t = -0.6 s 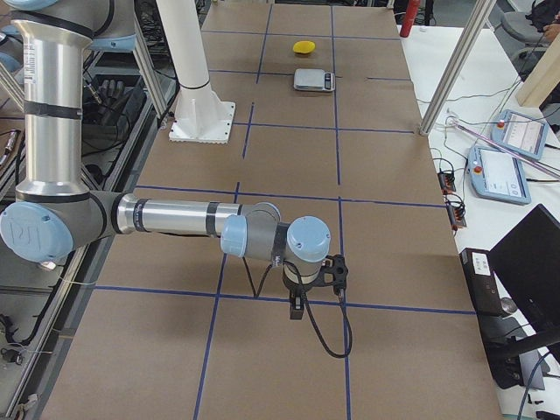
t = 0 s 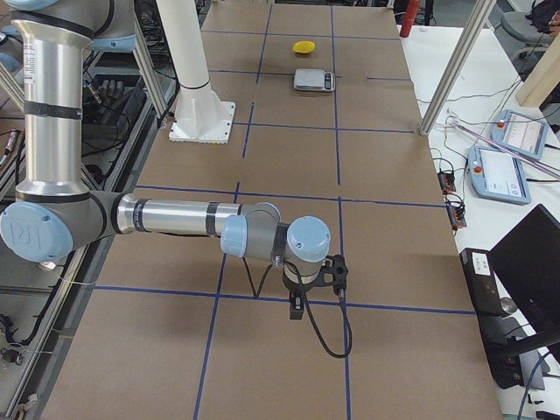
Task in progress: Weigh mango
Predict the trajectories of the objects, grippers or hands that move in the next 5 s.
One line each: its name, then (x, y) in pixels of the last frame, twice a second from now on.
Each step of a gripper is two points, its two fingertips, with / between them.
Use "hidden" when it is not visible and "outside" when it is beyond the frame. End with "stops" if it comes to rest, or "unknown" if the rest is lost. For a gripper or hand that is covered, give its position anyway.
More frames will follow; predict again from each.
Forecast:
yellow mango: (304, 47) (304, 47) (304, 47) (304, 47) (304, 47) (305, 48) (310, 51) (316, 54) (316, 62) (314, 72) (314, 72)
right gripper: outside outside outside (310, 34)/(311, 27) (305, 44)/(306, 38) (302, 52)/(303, 46) (308, 56)/(309, 49) (314, 59)/(315, 52) (314, 67)/(315, 60) (312, 77)/(312, 70) outside

